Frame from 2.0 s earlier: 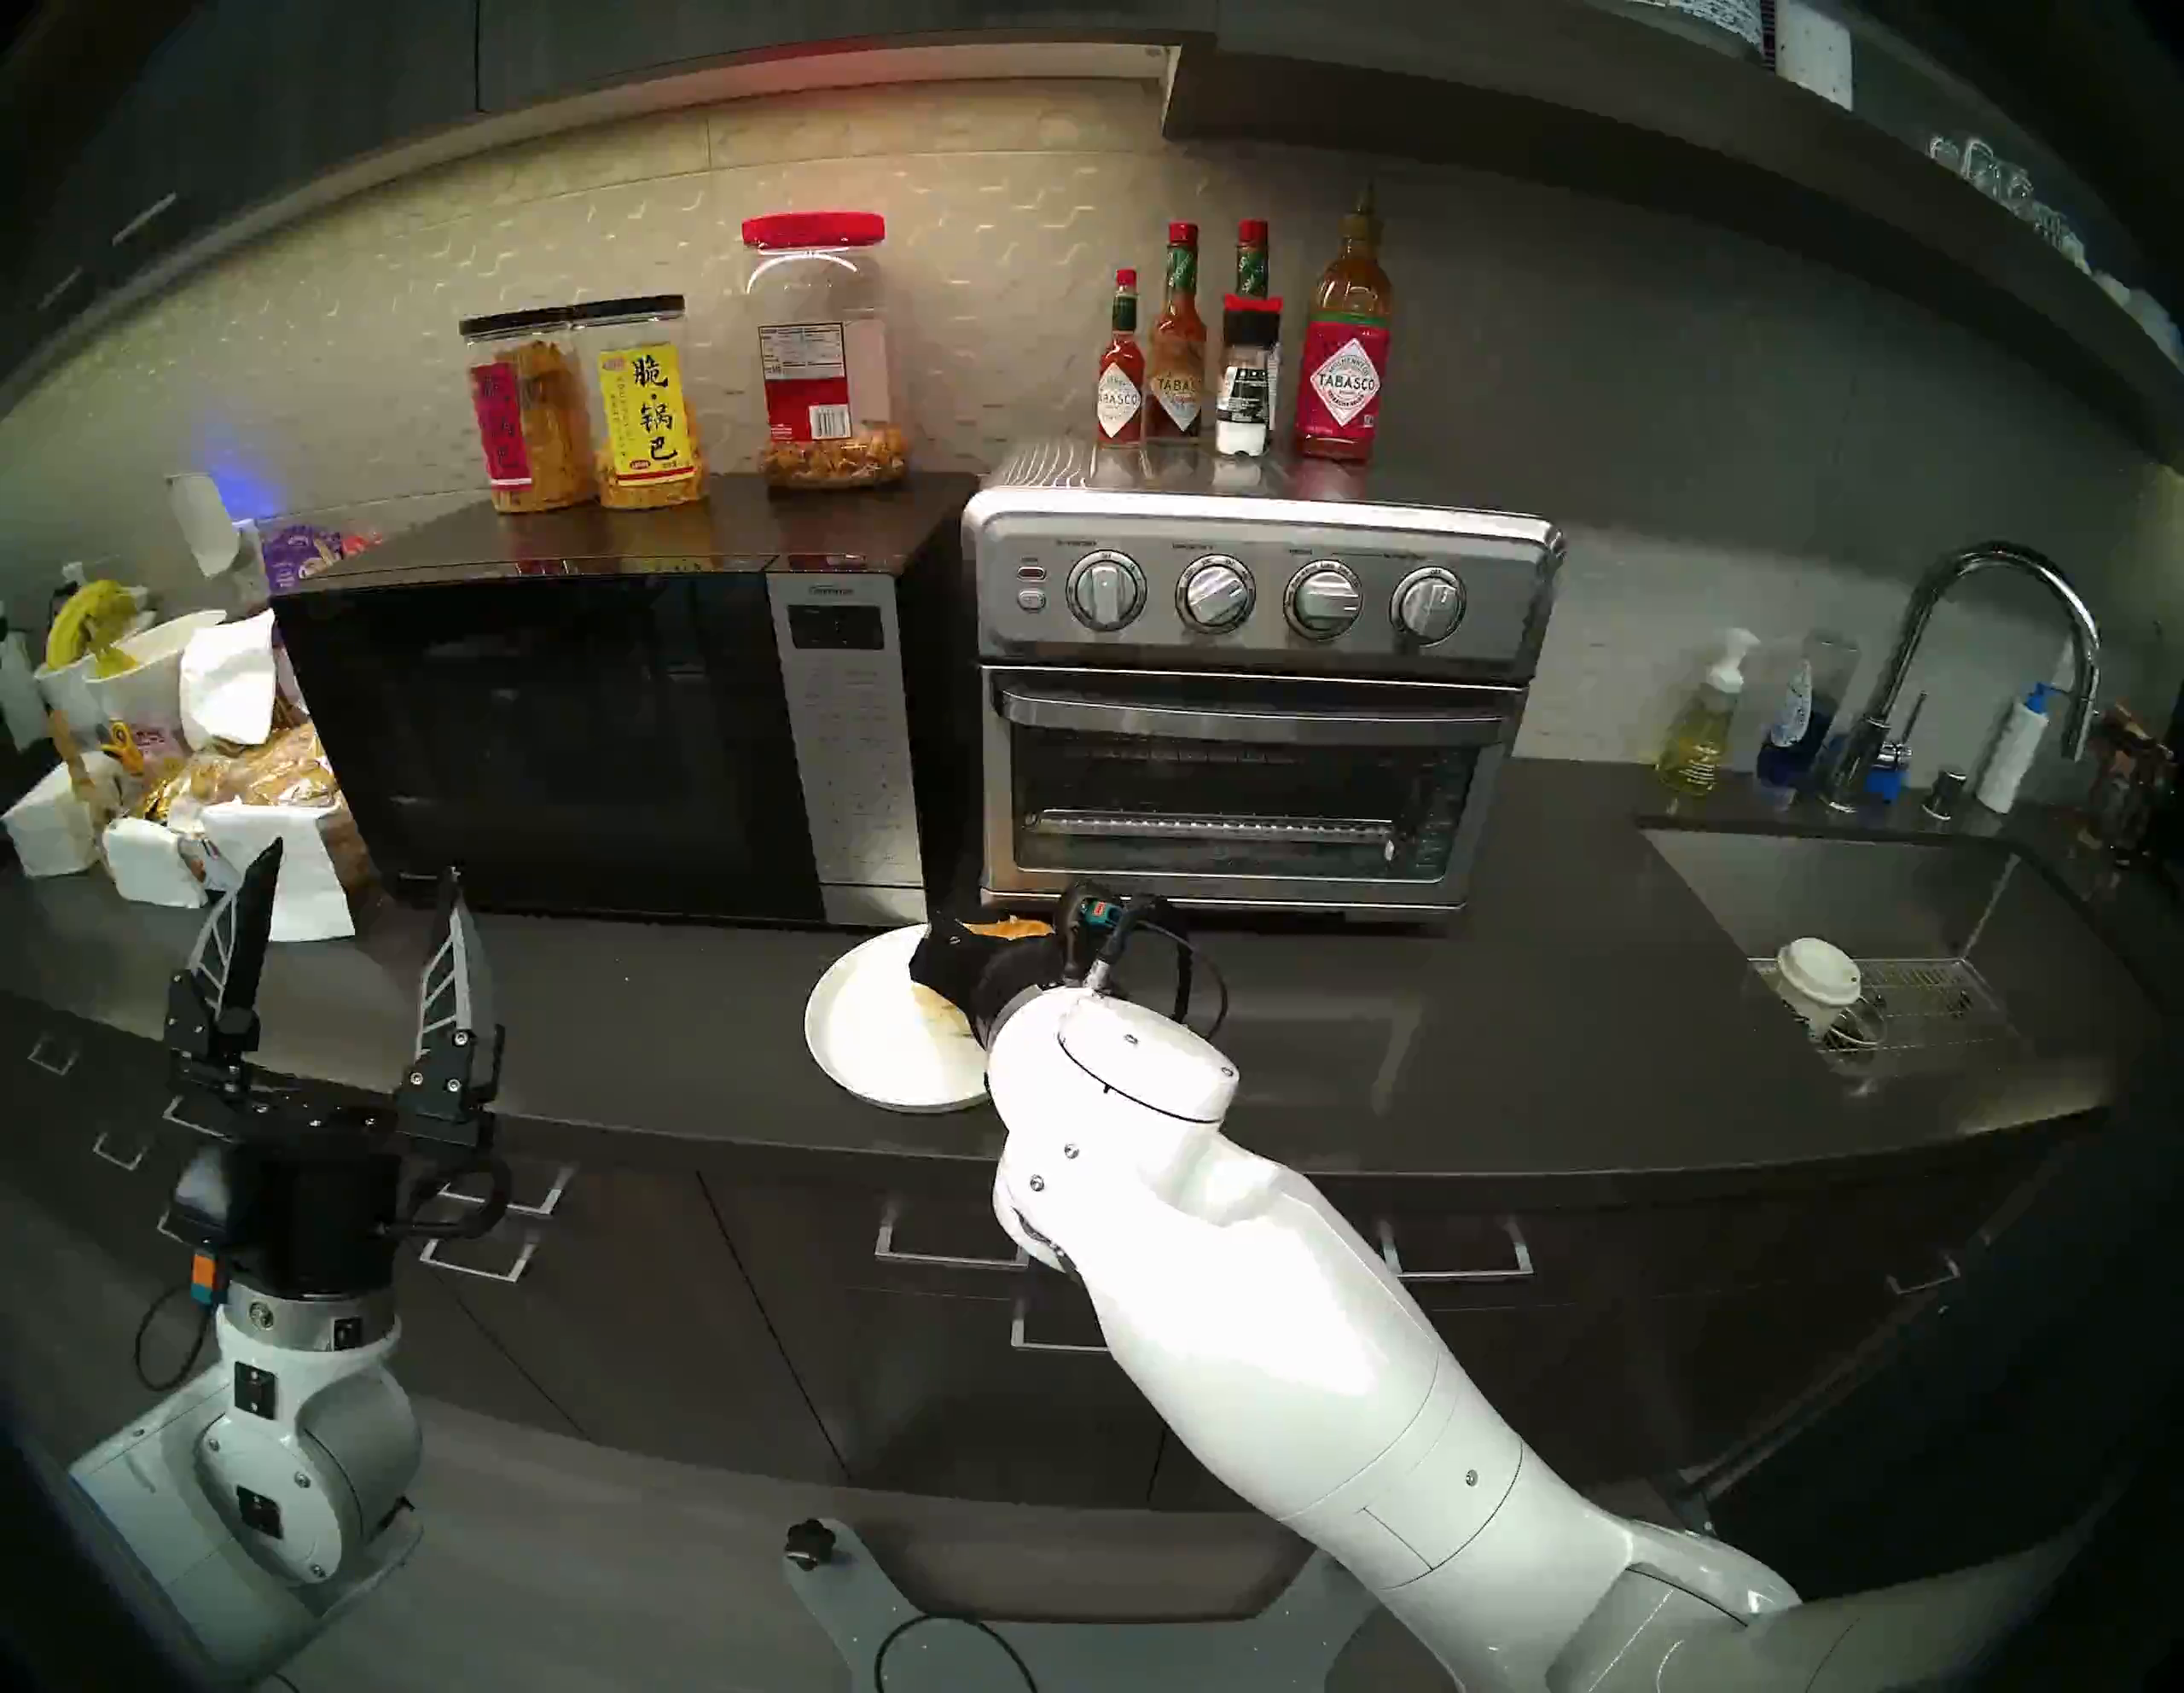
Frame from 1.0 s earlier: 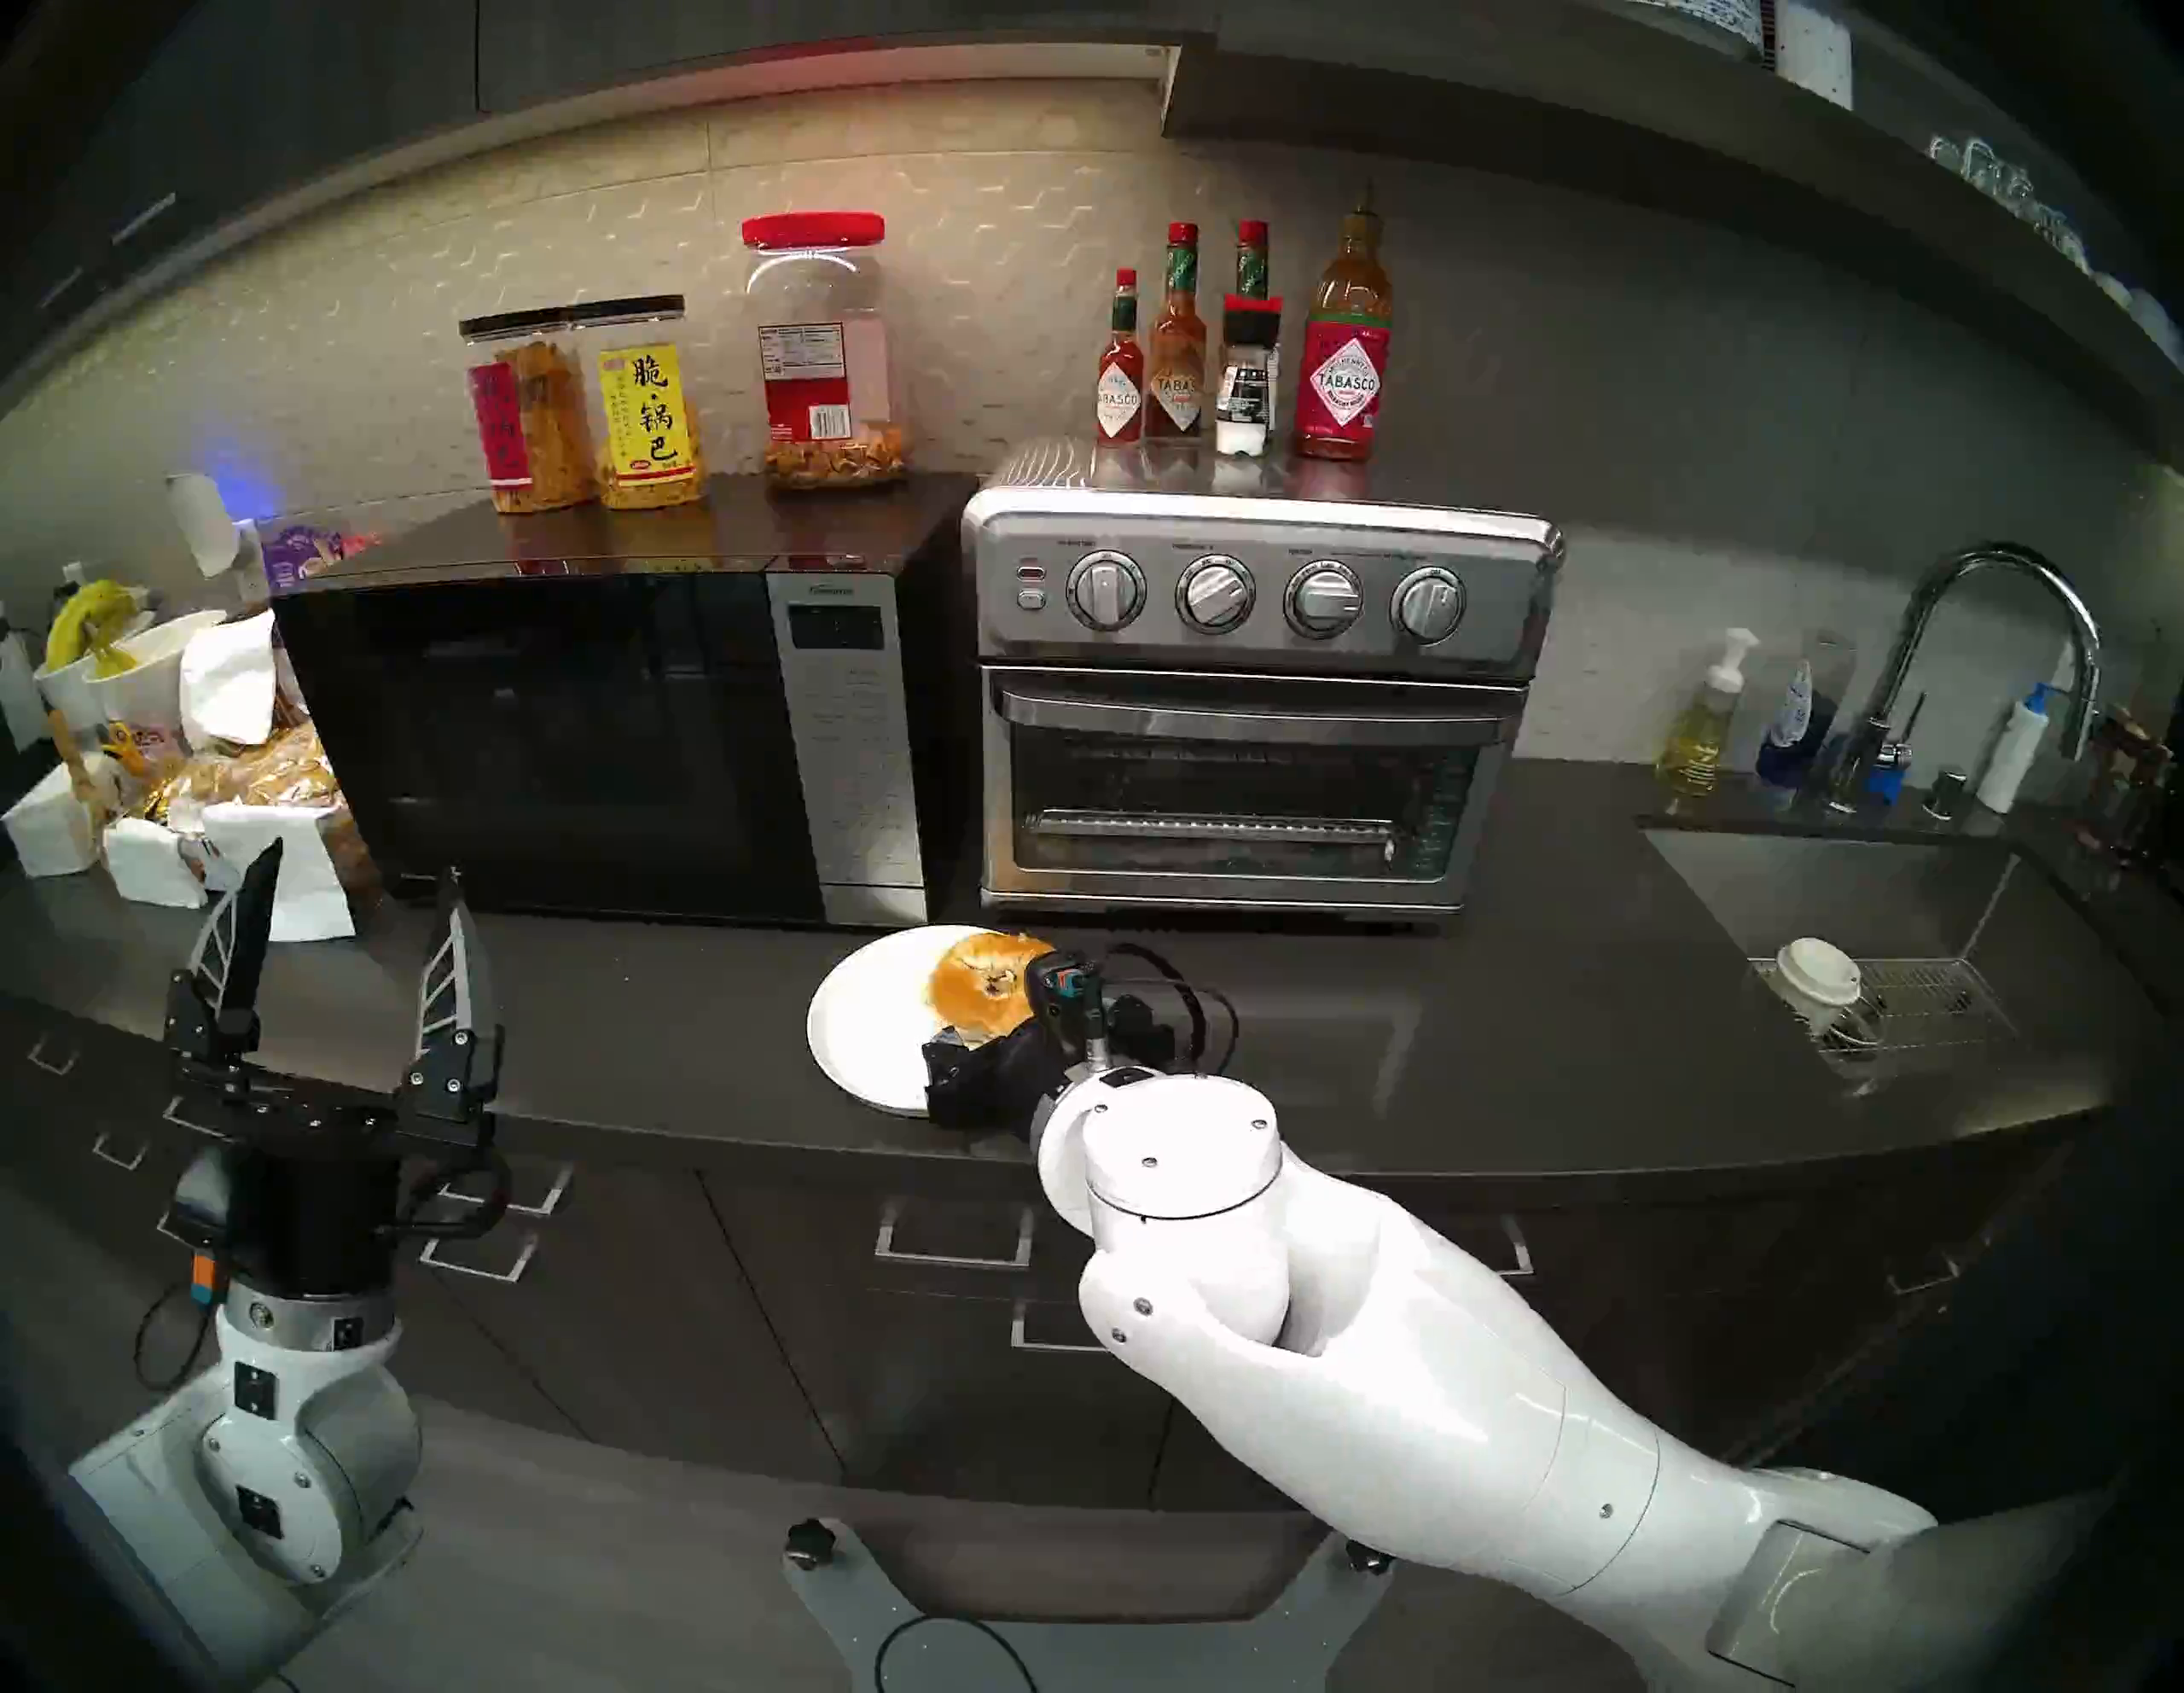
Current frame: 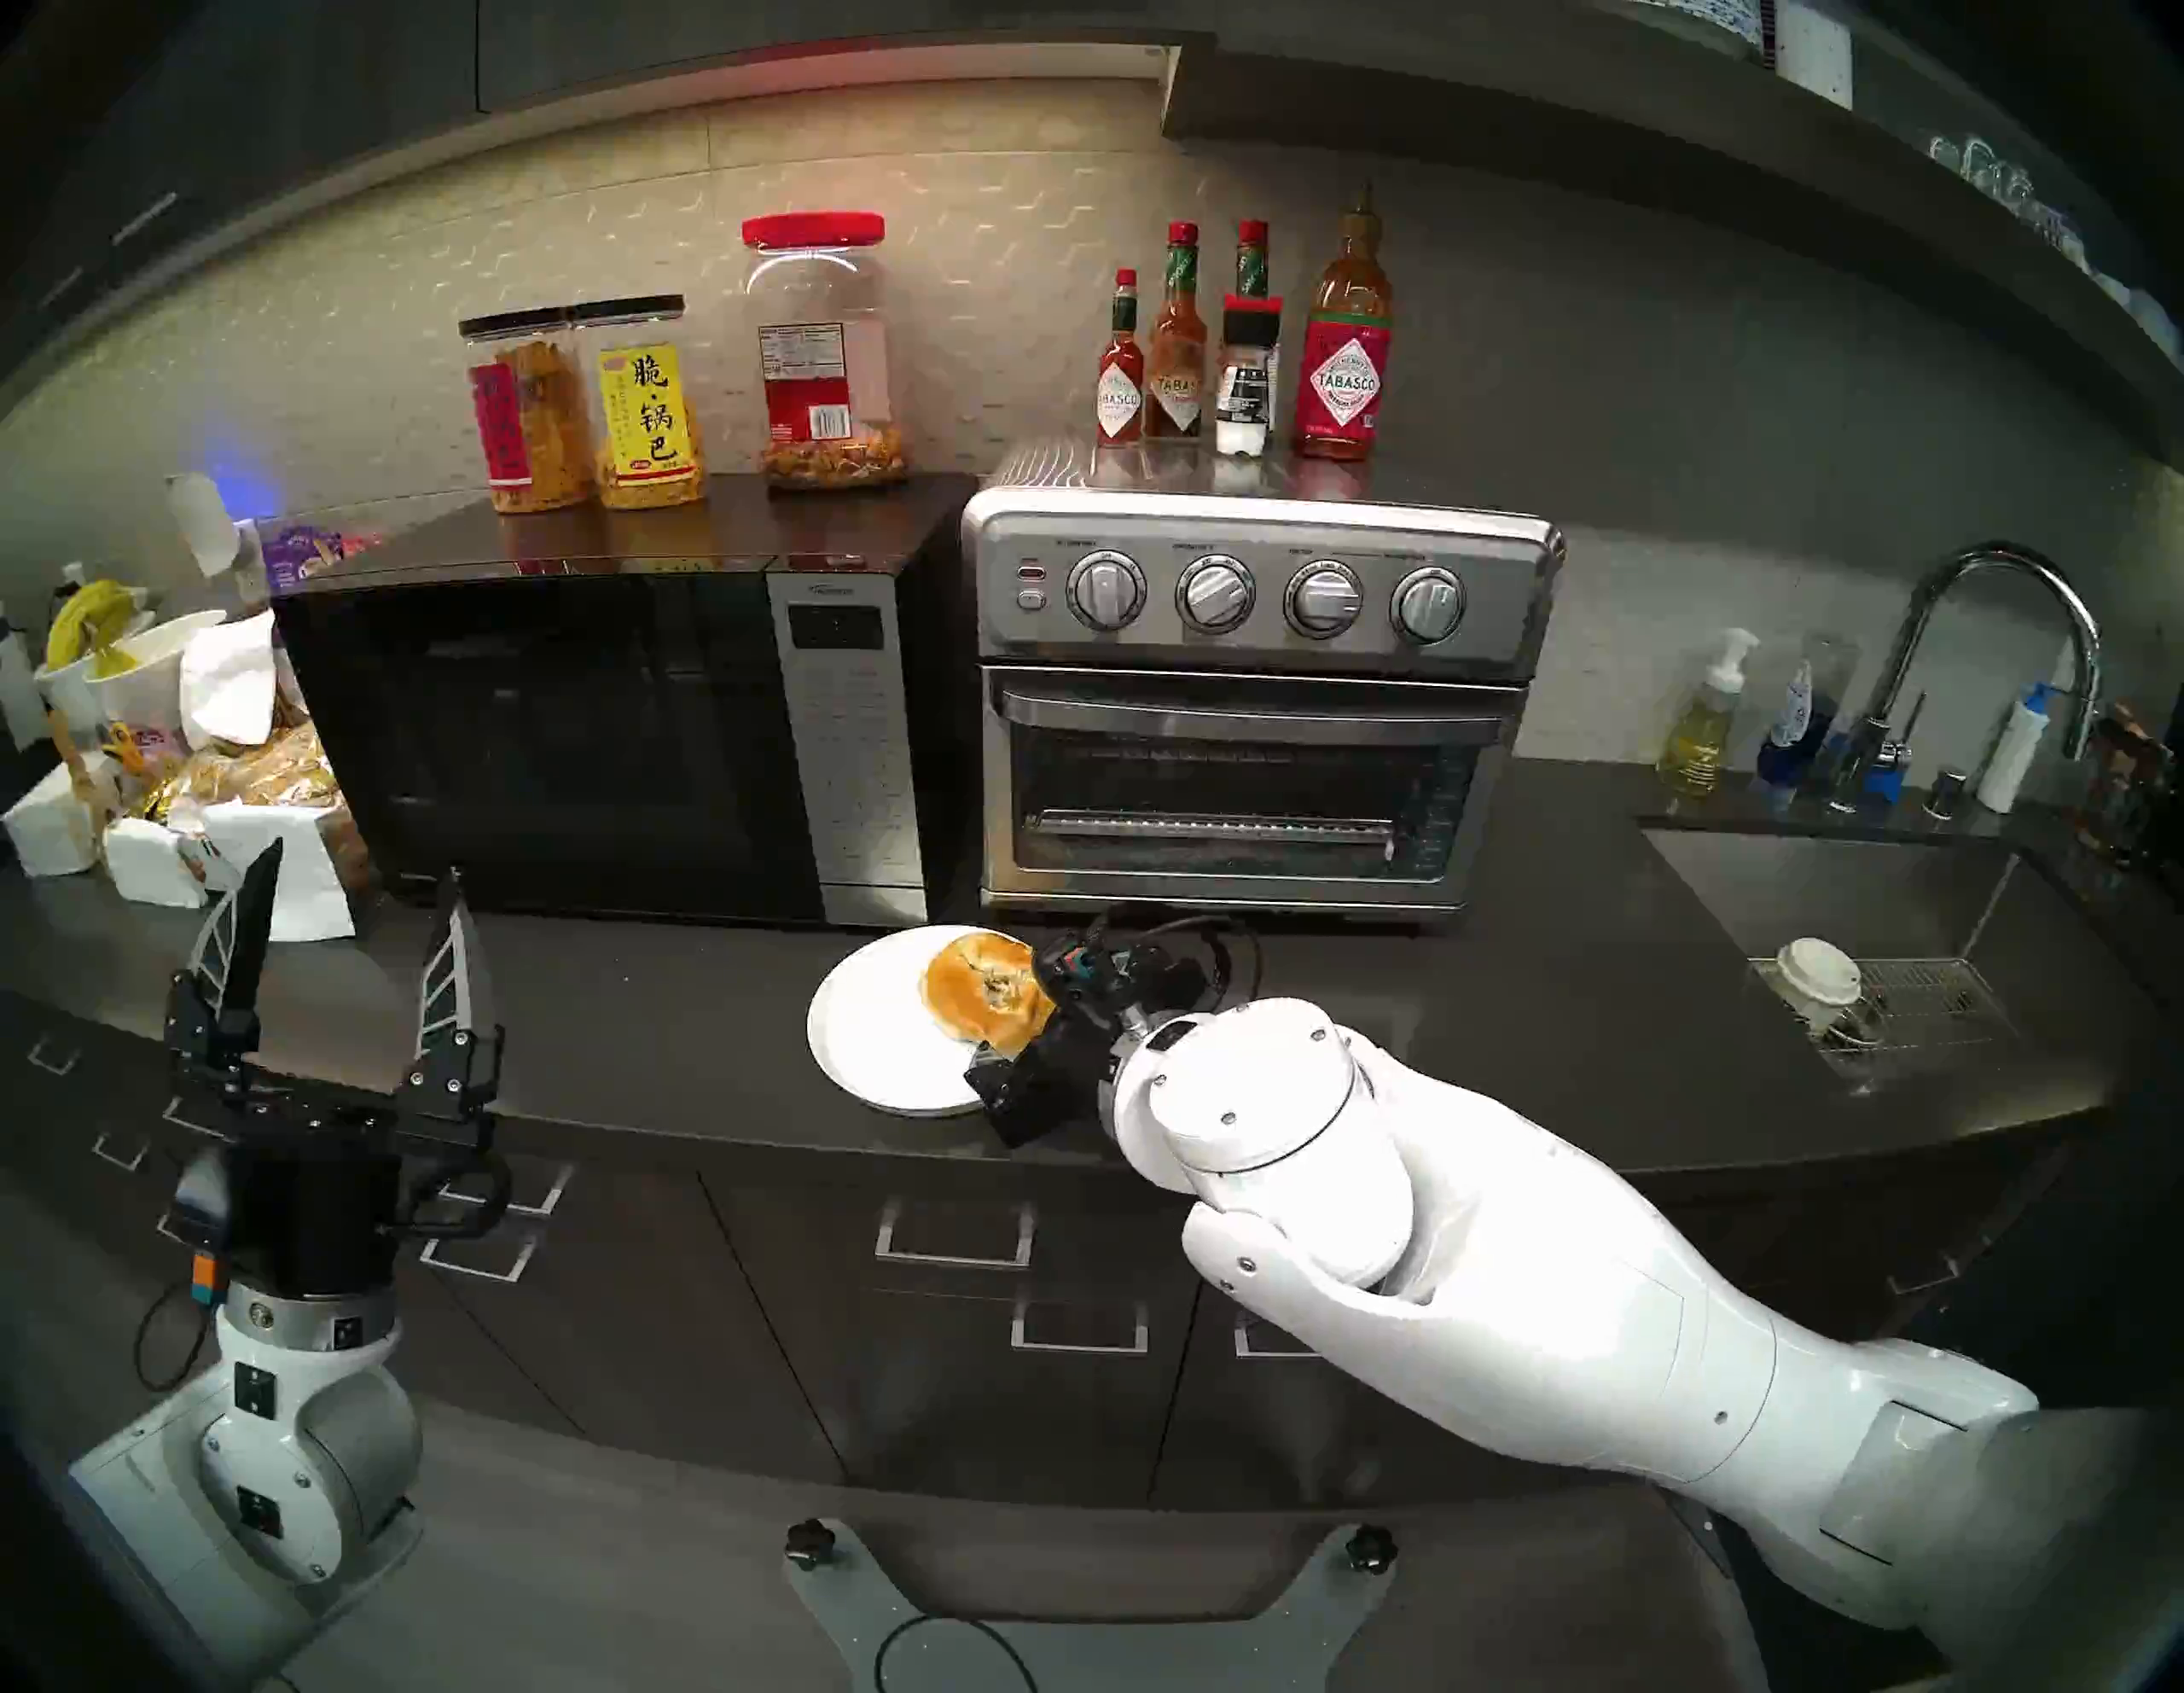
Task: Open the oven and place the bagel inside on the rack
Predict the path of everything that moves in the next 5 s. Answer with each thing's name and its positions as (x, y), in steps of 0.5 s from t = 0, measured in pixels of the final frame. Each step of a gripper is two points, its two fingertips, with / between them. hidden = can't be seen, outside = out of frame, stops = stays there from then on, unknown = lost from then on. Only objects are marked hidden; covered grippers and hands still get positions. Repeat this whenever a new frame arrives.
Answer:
white plate: (935, 1017) (935, 1017) (935, 1017) (935, 1017) (935, 1017) (934, 1017) (927, 1017) (915, 1017) (871, 1015) (830, 1014) (804, 1014)
bagel: (993, 990) (993, 990) (993, 990) (993, 990) (993, 990) (992, 990) (985, 991) (973, 993) (929, 1003) (887, 1010) (859, 1010)
robot's right gripper: (1079, 977)/(989, 1045) (1110, 981)/(1020, 1057) (1132, 927)/(1031, 991) (1200, 895)/(1097, 945) (1199, 985)/(1106, 1035) (1169, 995)/(1079, 1040) (1158, 970)/(1069, 1008) (1144, 968)/(1055, 1006) (1093, 988)/(1000, 1030) (1048, 1000)/(953, 1043) (1014, 1001)/(918, 1043)

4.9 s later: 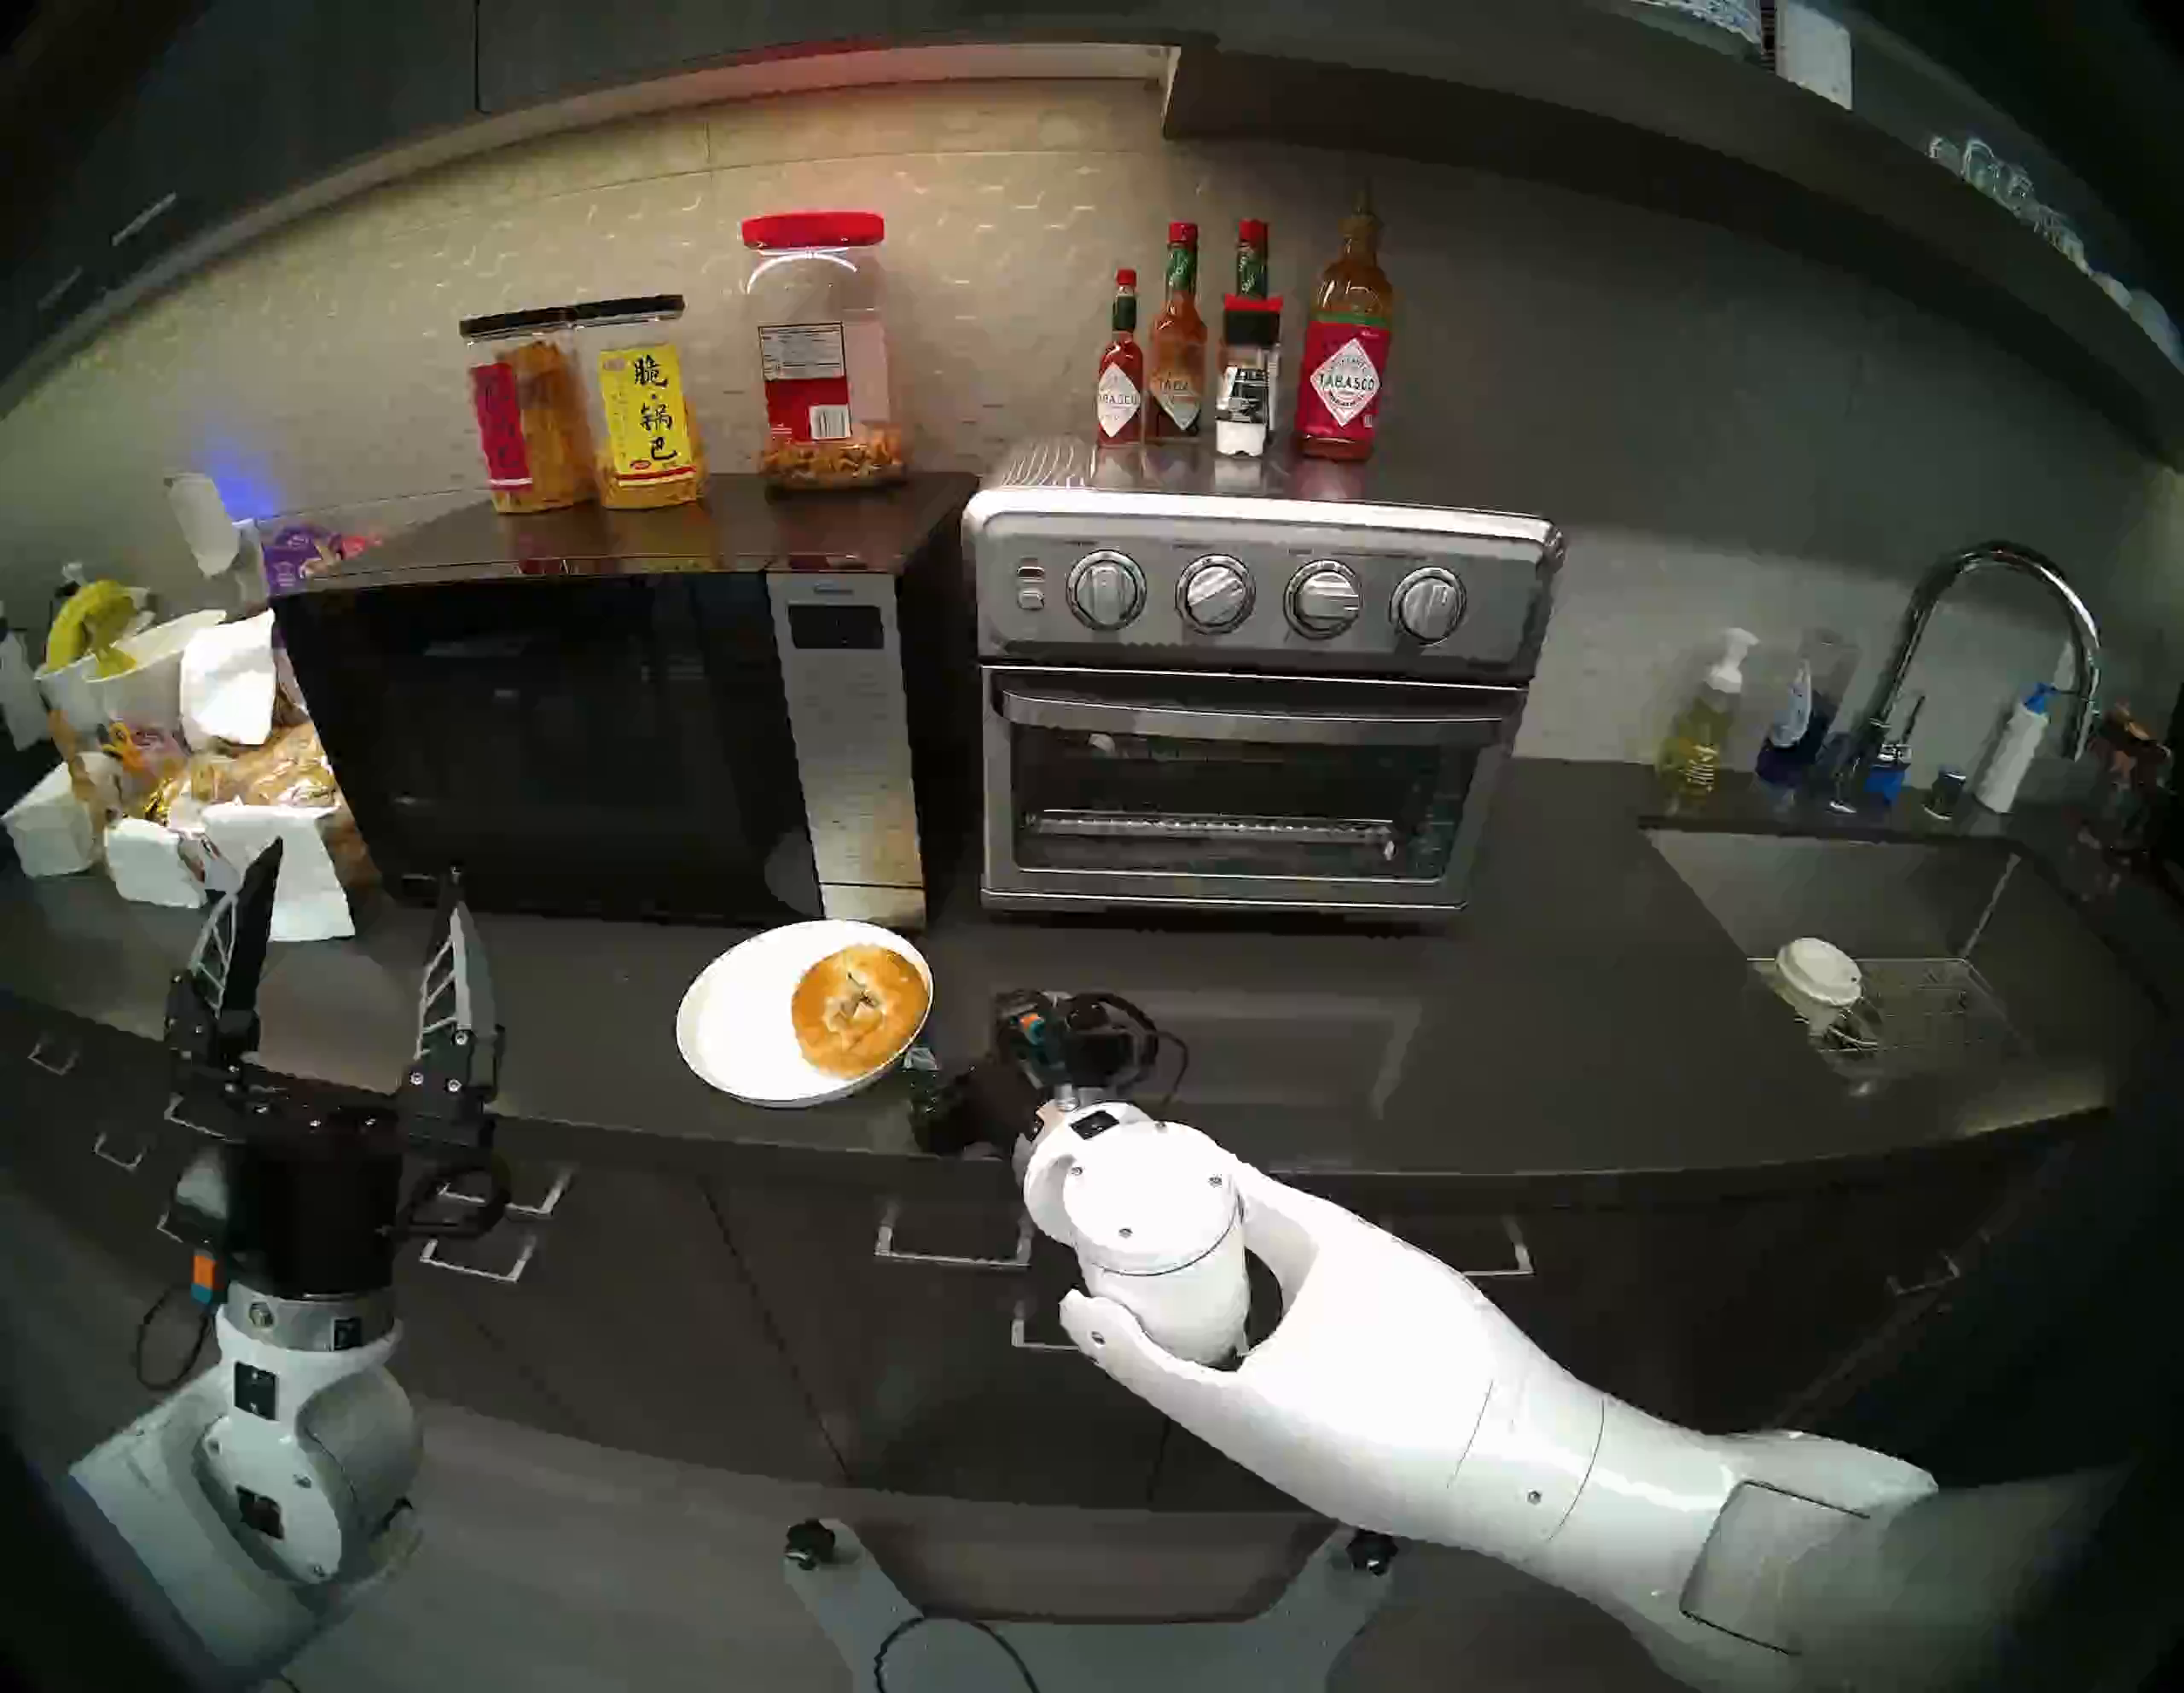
robot's right gripper: (1019, 1000)/(924, 1042) (1091, 954)/(992, 989) (1206, 881)/(1101, 913) (1352, 843)/(1241, 877) (1431, 816)/(1322, 878) (1428, 819)/(1332, 908) (1410, 788)/(1309, 863) (1386, 749)/(1284, 821) (1361, 682)/(1263, 763) (1310, 650)/(1230, 745) (1302, 661)/(1243, 760)

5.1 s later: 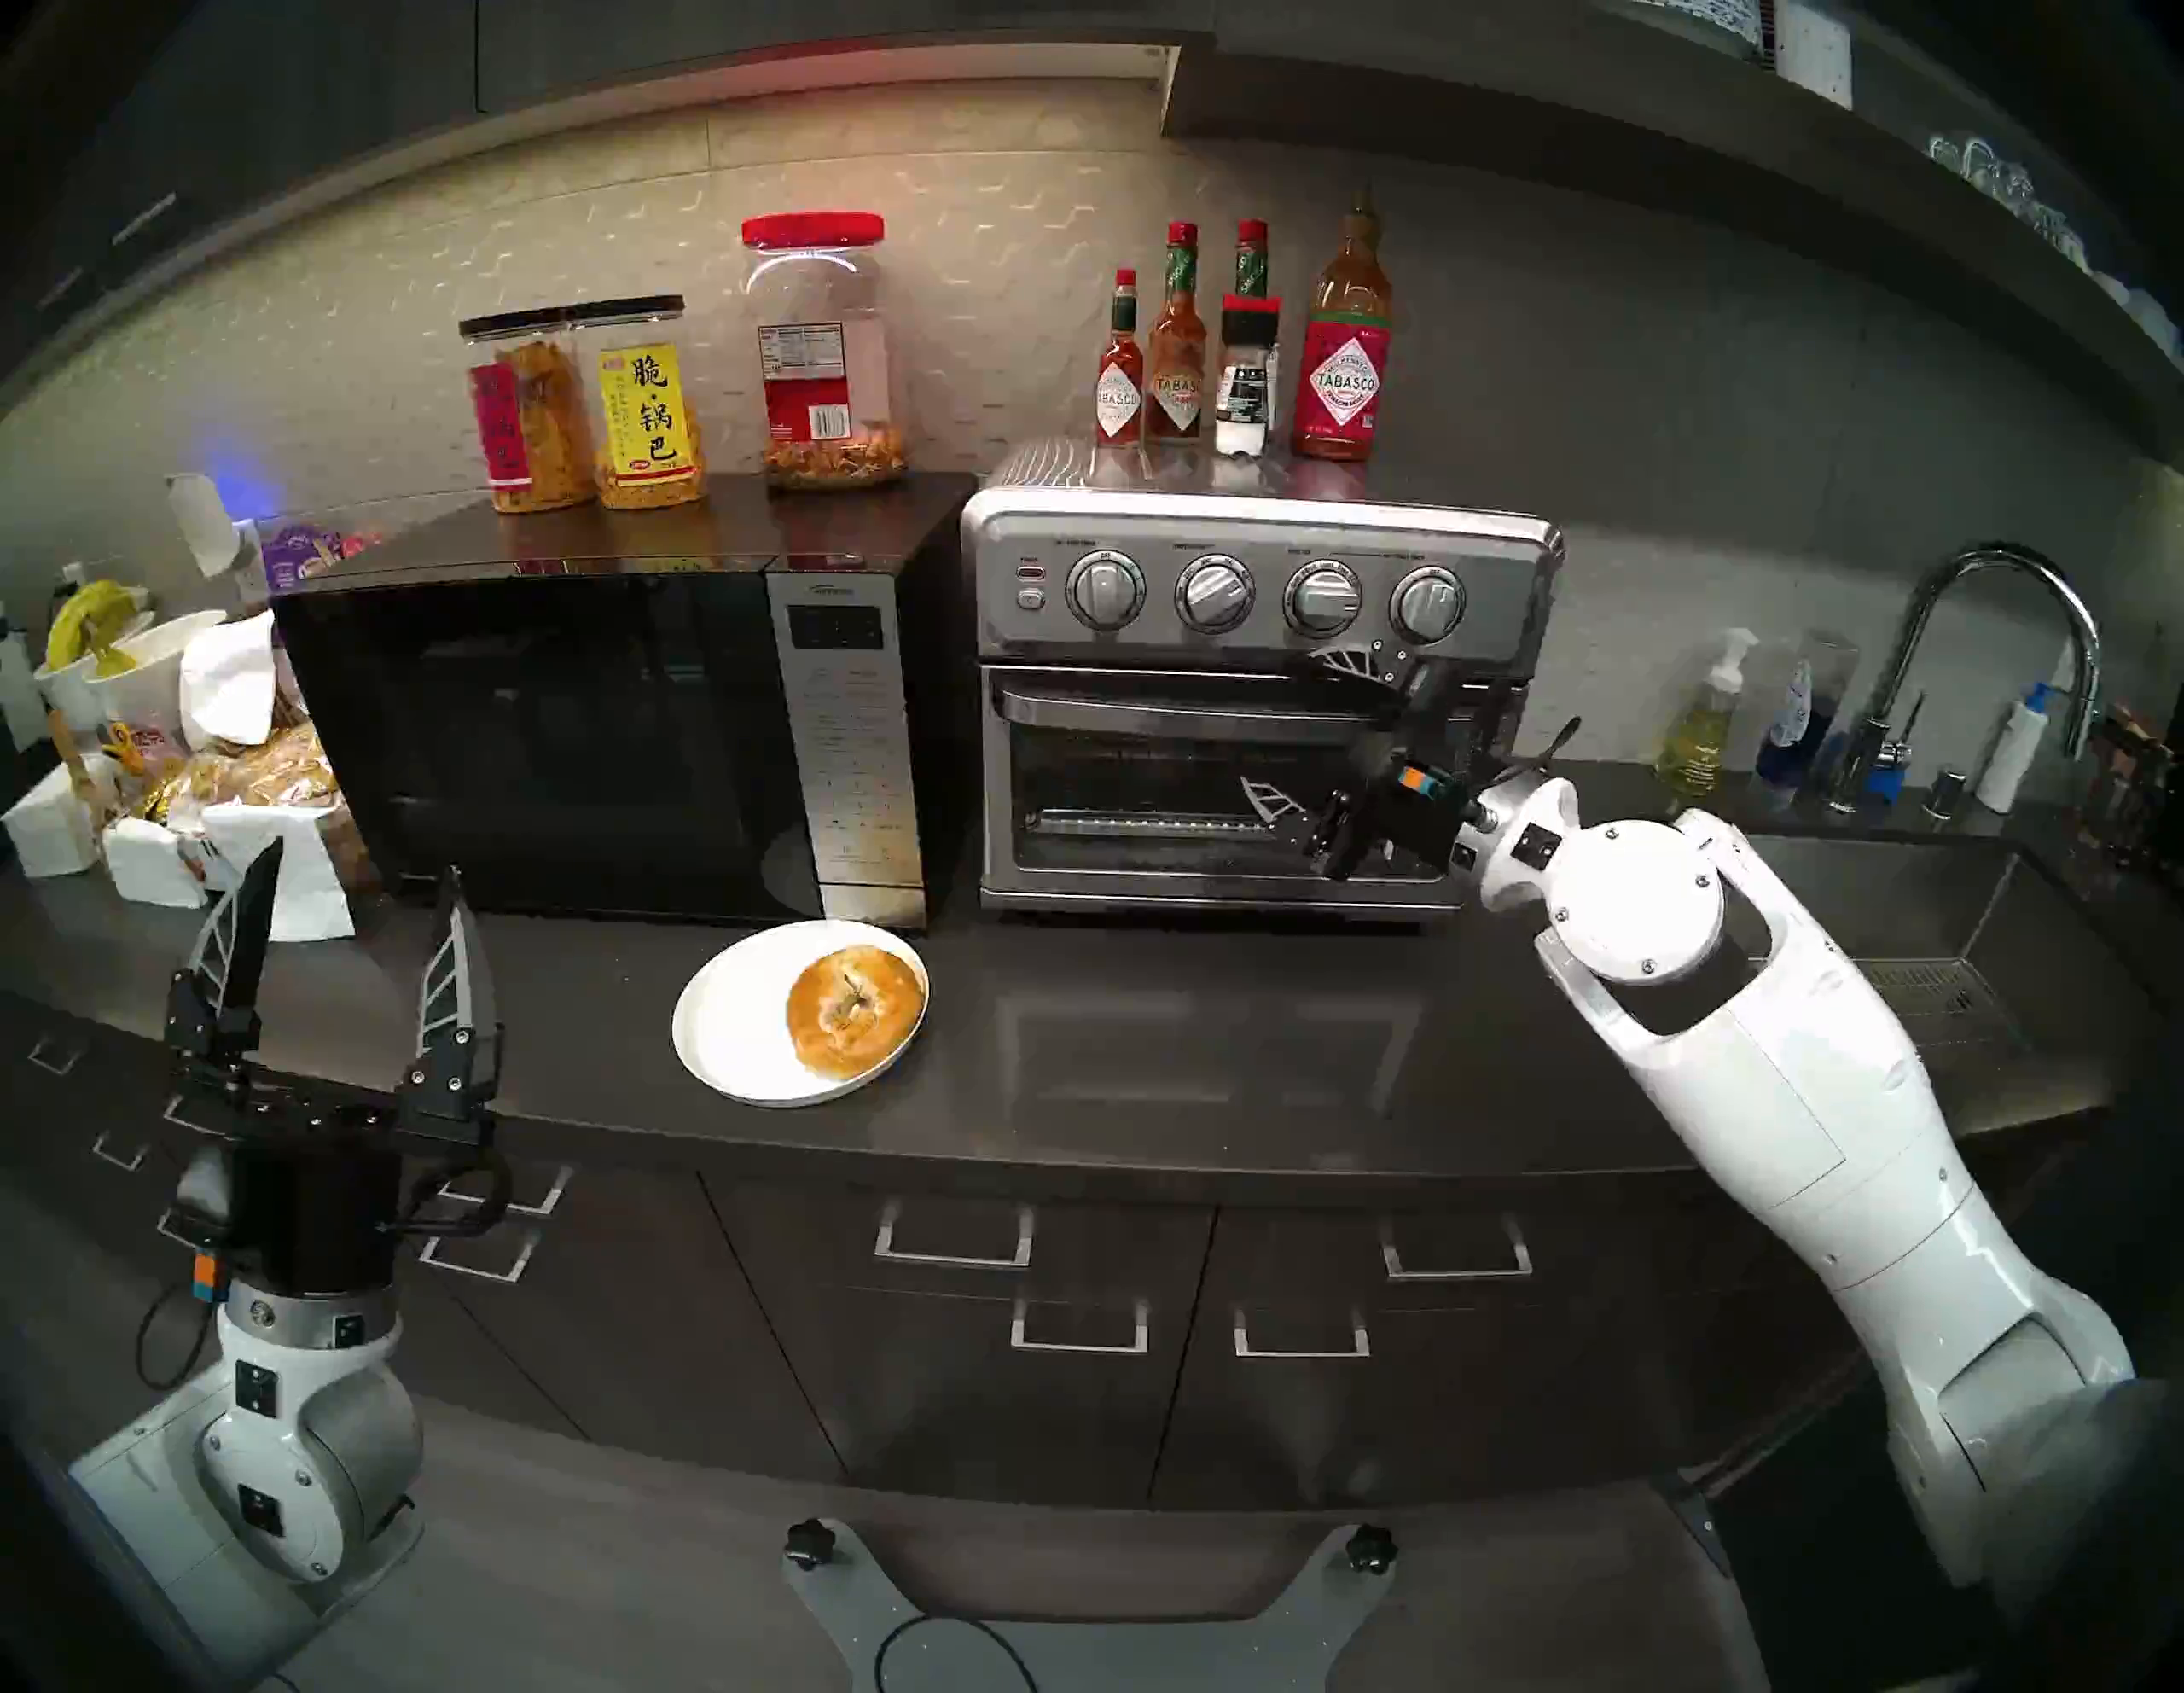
toaster oven door: (1242, 788) (1242, 788) (1242, 794) (1242, 799) (1246, 806) (1246, 816) (1249, 848) (1251, 903) (1249, 960) stops
robot's right gripper: (1301, 659)/(1244, 758) (1296, 662)/(1268, 714) (1301, 681)/(1273, 727) (1304, 701)/(1273, 749) (1308, 724)/(1273, 773) (1307, 753)/(1271, 804) (1308, 792)/(1268, 844) (1296, 889)/(1258, 941) (1274, 1038)/(1260, 1062) (1299, 1012)/(1278, 1040) (1328, 1021)/(1282, 1076)

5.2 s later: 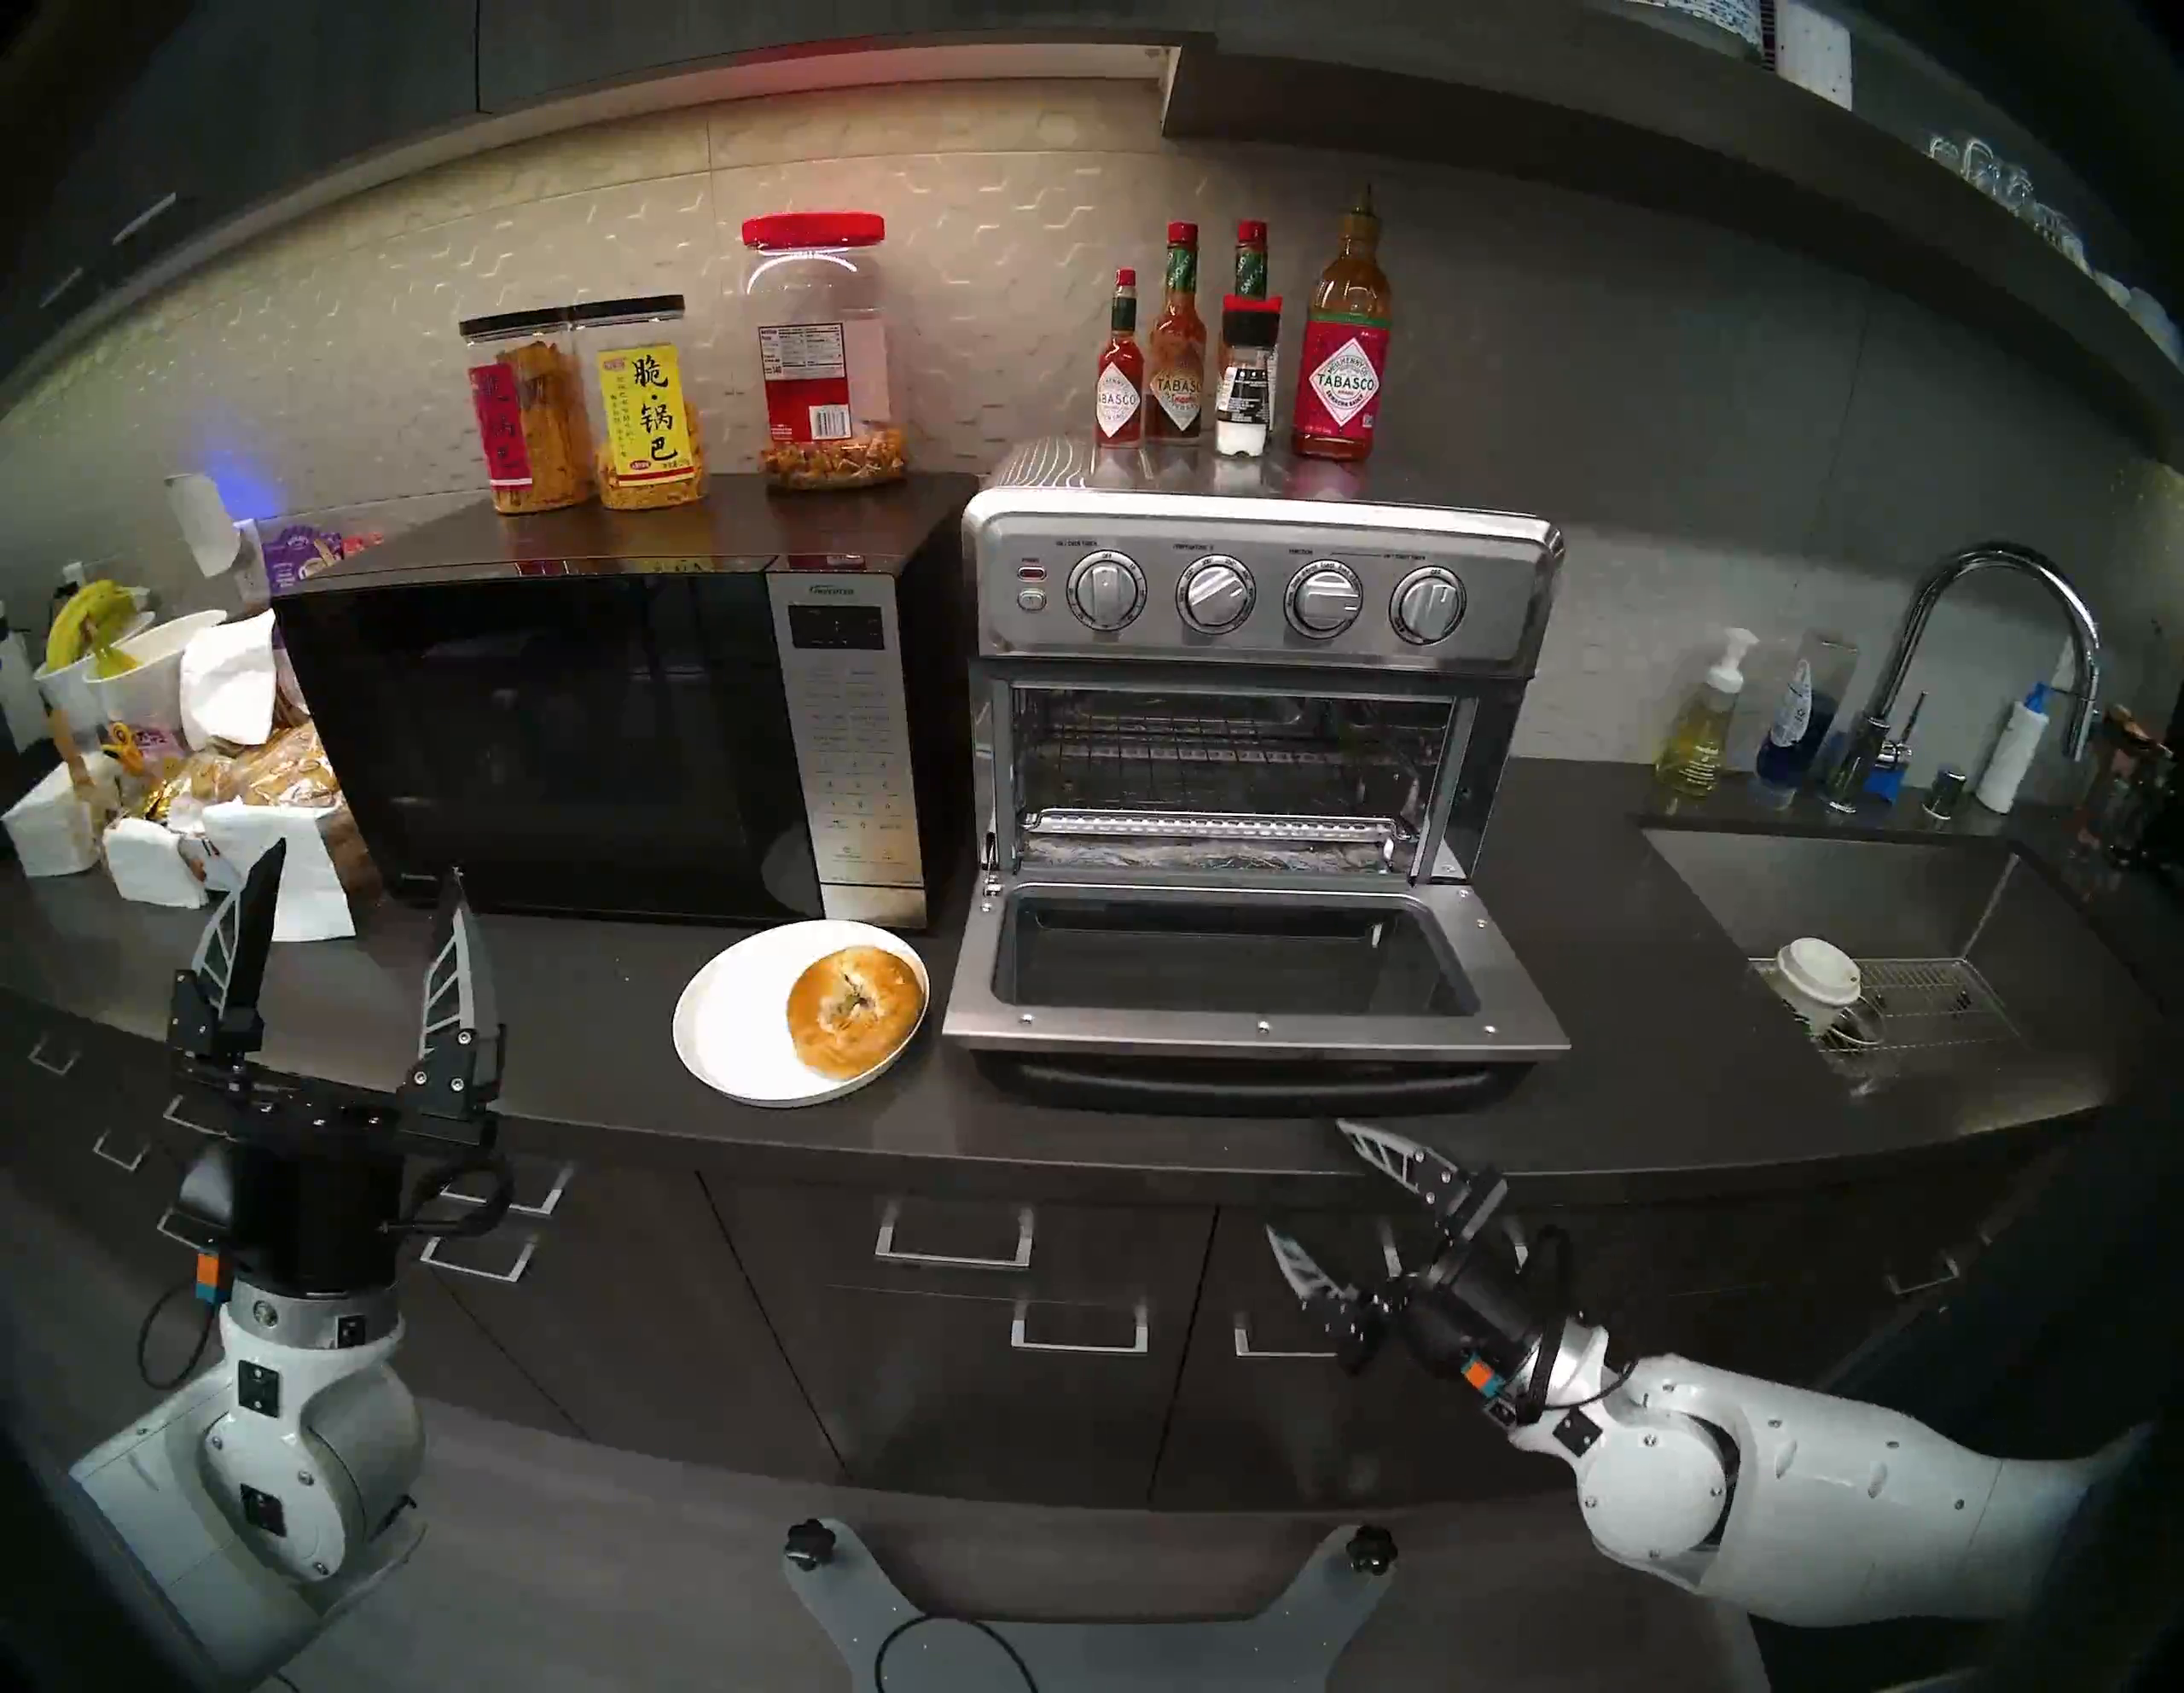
robot's right gripper: (1315, 1111)/(1272, 1168) (1405, 1235)/(1324, 1334) (1526, 1167)/(1414, 1267) (1546, 1133)/(1435, 1247) (1444, 1076)/(1339, 1196) (1305, 1082)/(1213, 1213) (1163, 1114)/(1072, 1259) (1047, 1144)/(951, 1297) (967, 1137)/(873, 1284) (897, 1103)/(799, 1239) (856, 1052)/(749, 1170)

